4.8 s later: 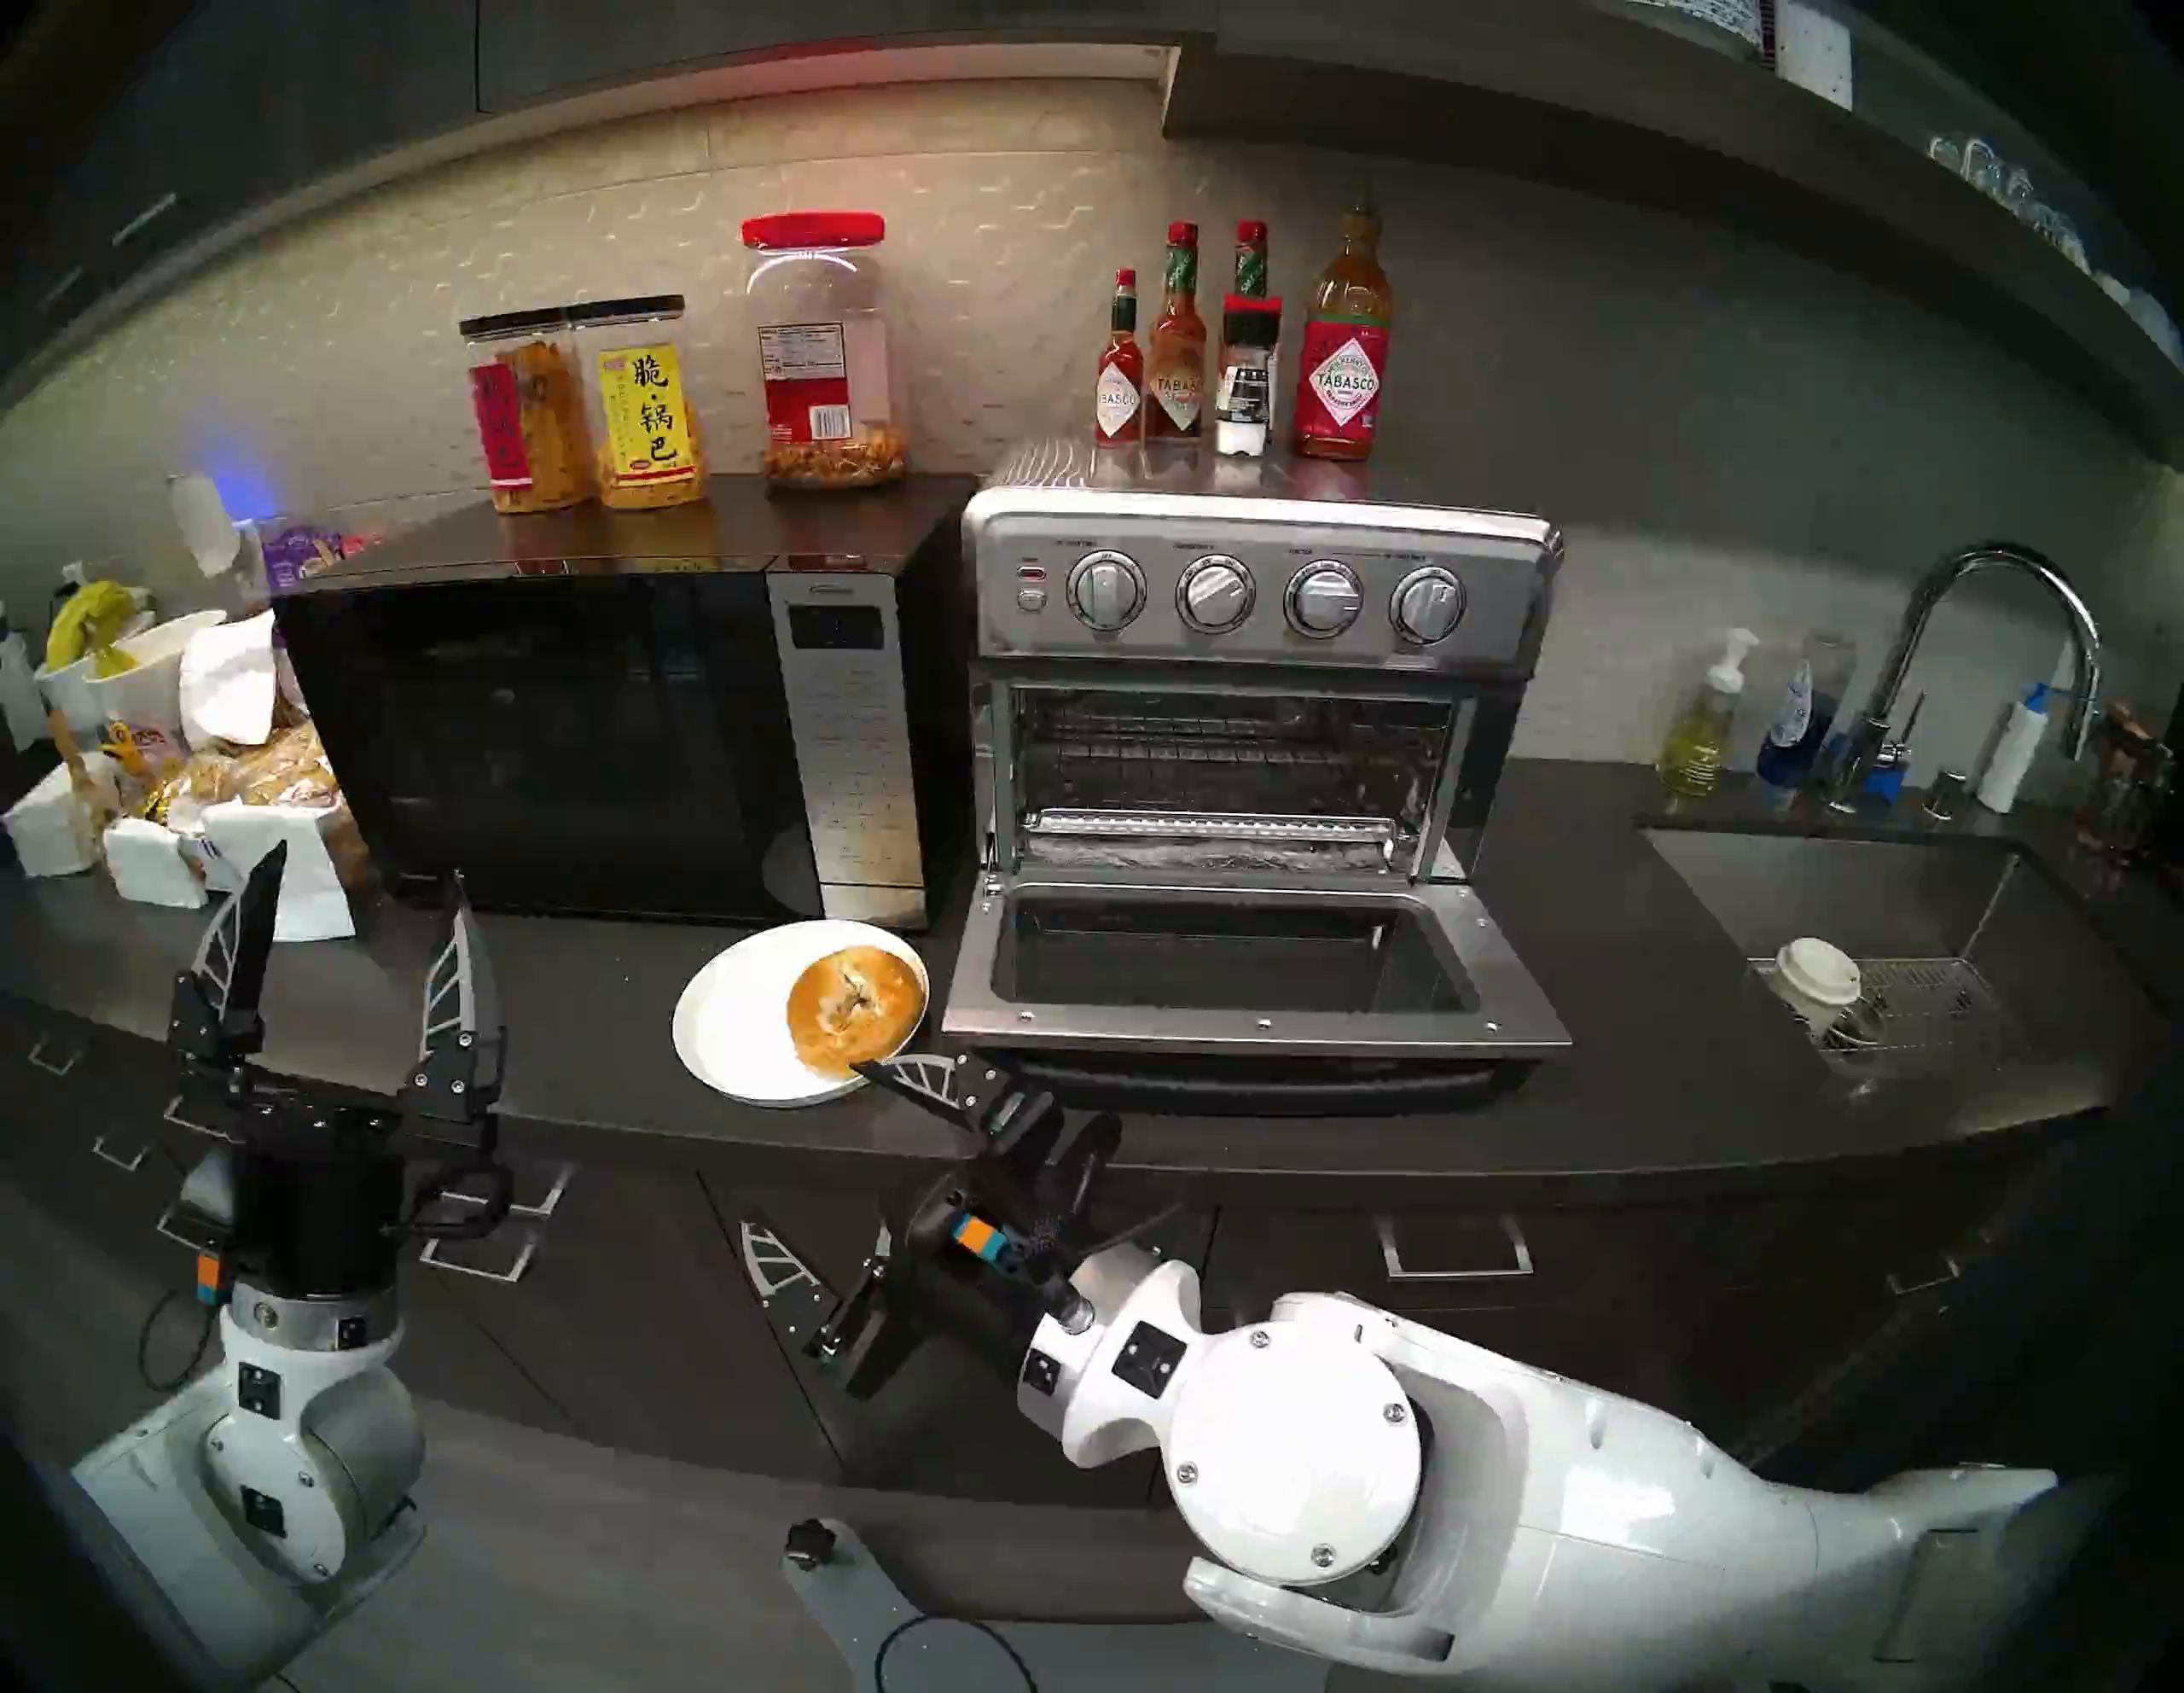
robot's right gripper: (865, 1078)/(761, 1205) (857, 1021)/(751, 1124) (839, 973)/(729, 1064) (876, 994)/(770, 1092) (914, 776)/(777, 841) (864, 866)/(722, 939) (886, 923)/(758, 1001) (850, 998)/(737, 1084) (819, 1022)/(708, 1111) (831, 1014)/(728, 1103) (839, 995)/(738, 1082)

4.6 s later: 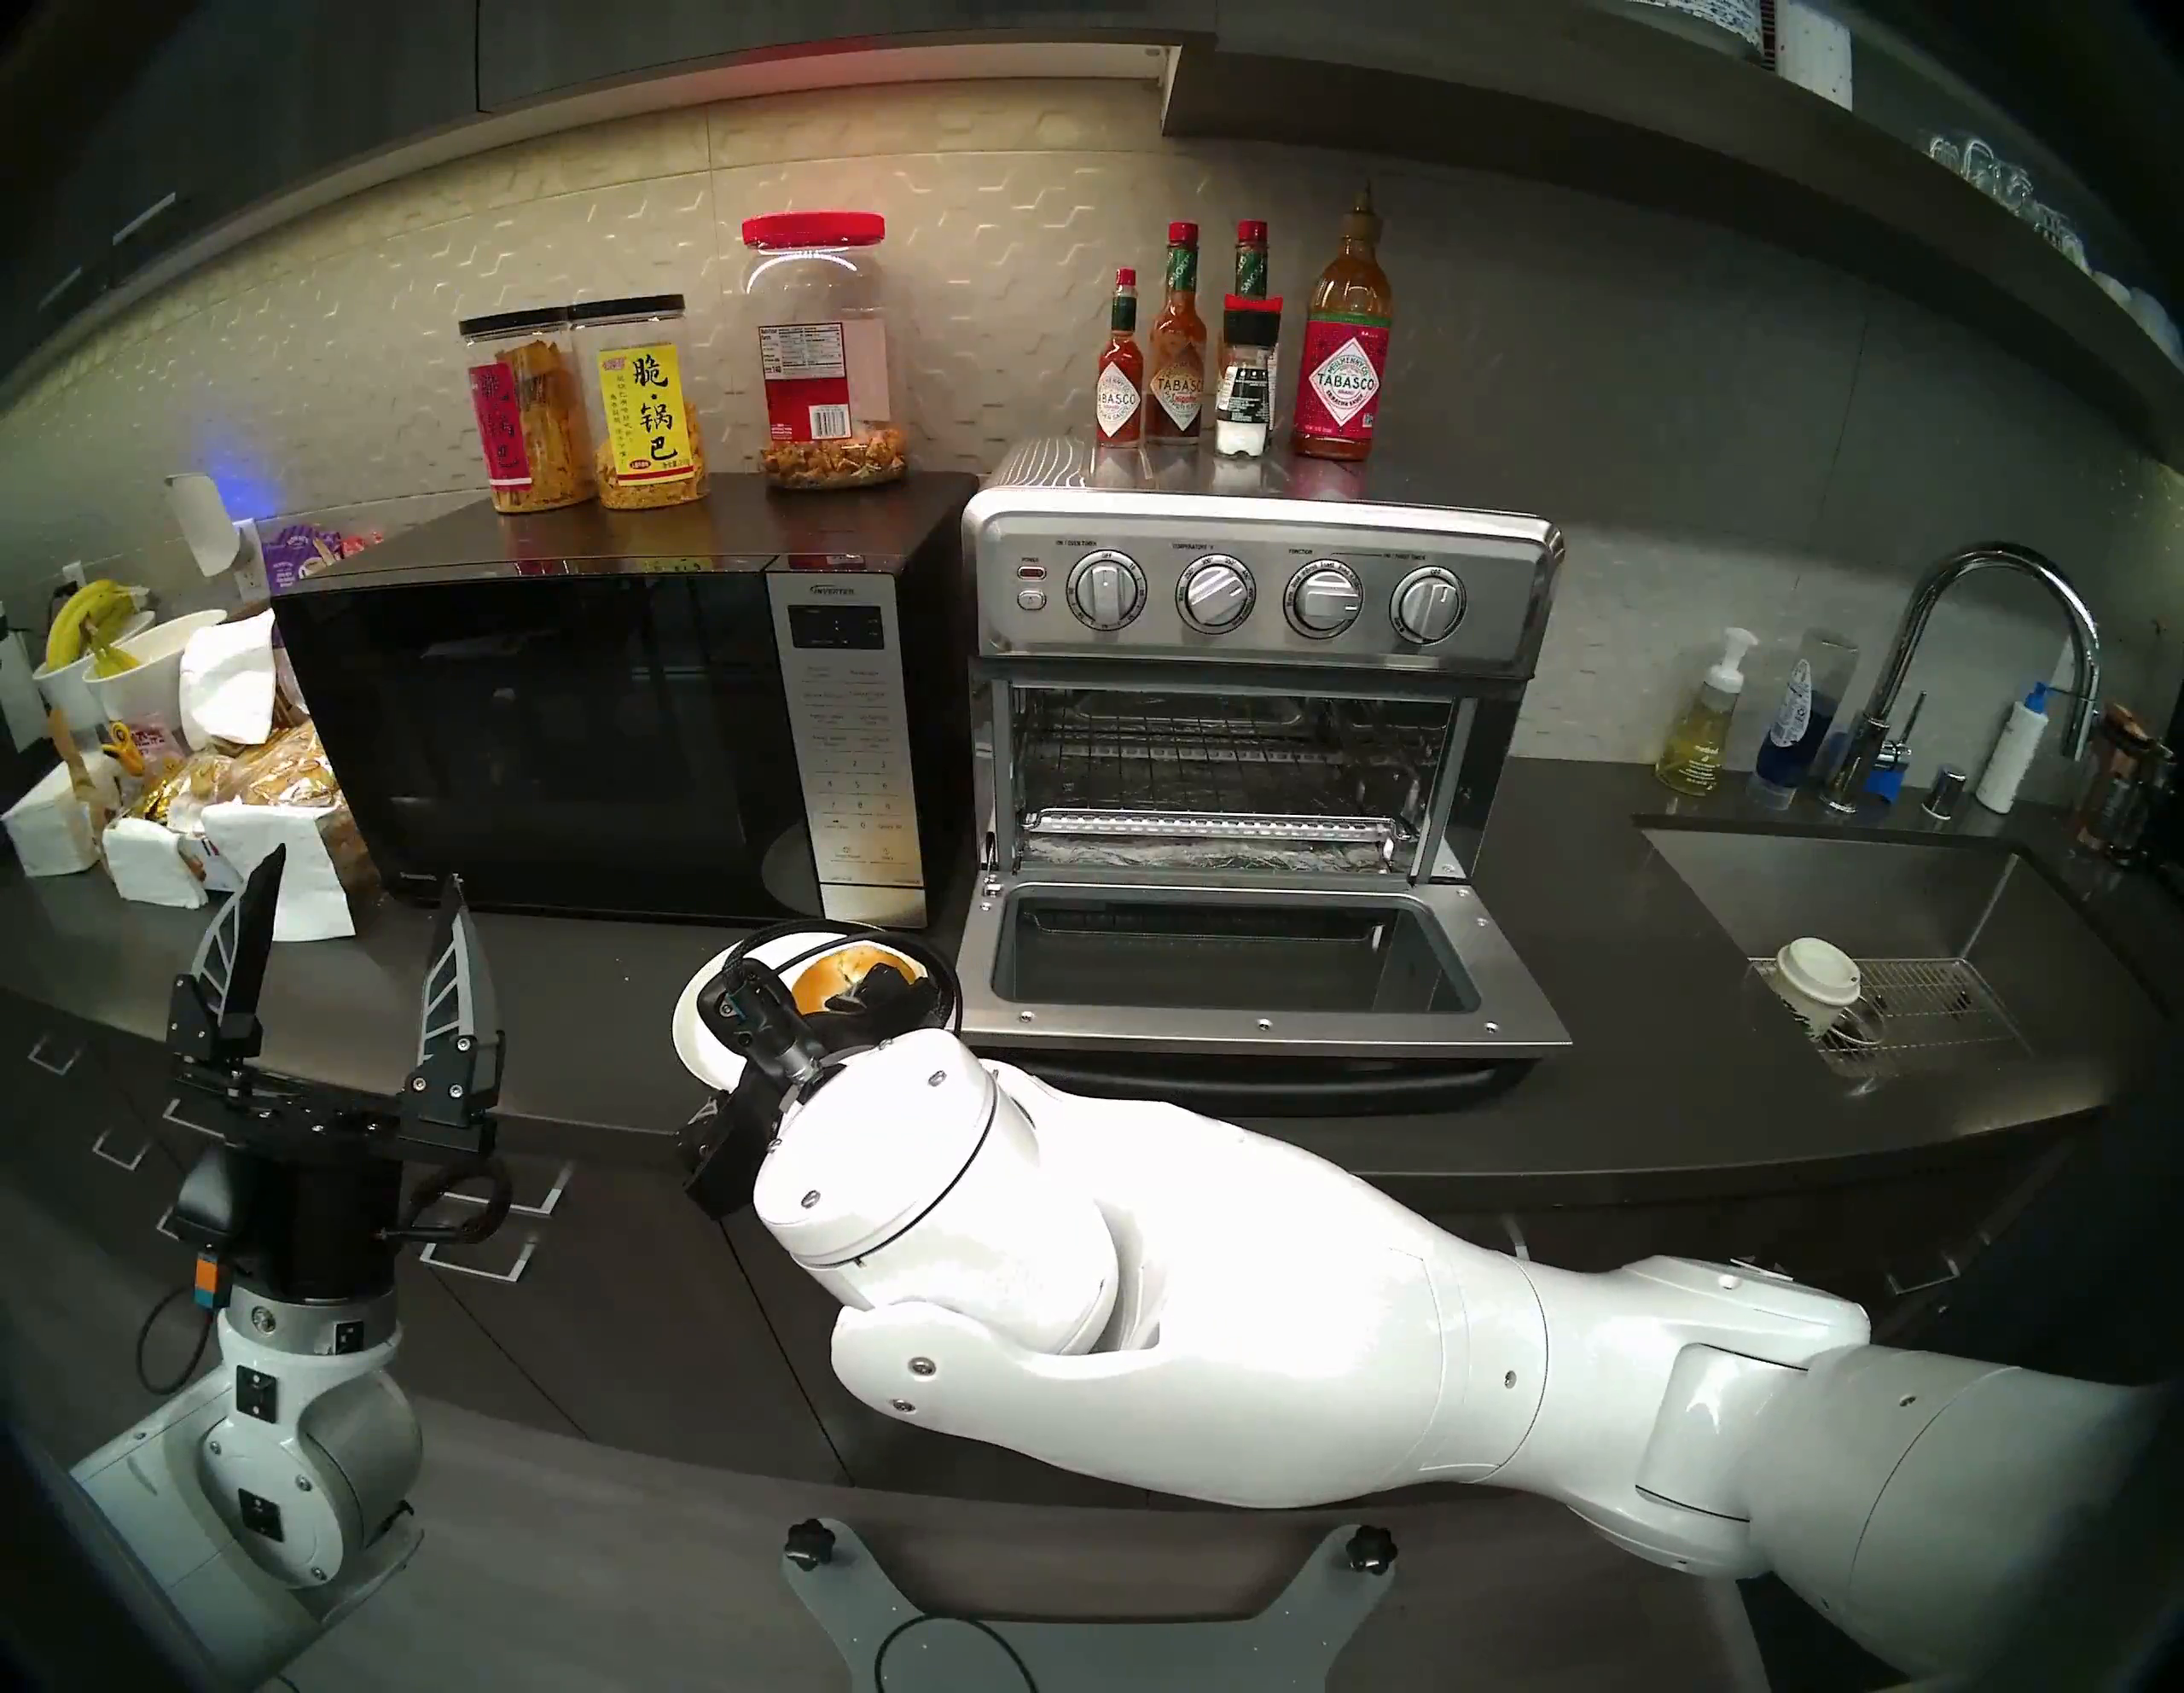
robot's right gripper: (833, 1010)/(730, 1099) (856, 997)/(758, 1082) (860, 1003)/(772, 1086) (814, 969)/(719, 1057) (852, 971)/(766, 1055) (875, 995)/(795, 1078) (878, 989)/(799, 1071) (866, 985)/(788, 1067) (852, 987)/(776, 1071) (843, 992)/(768, 1074) (814, 1034)/(799, 1051)

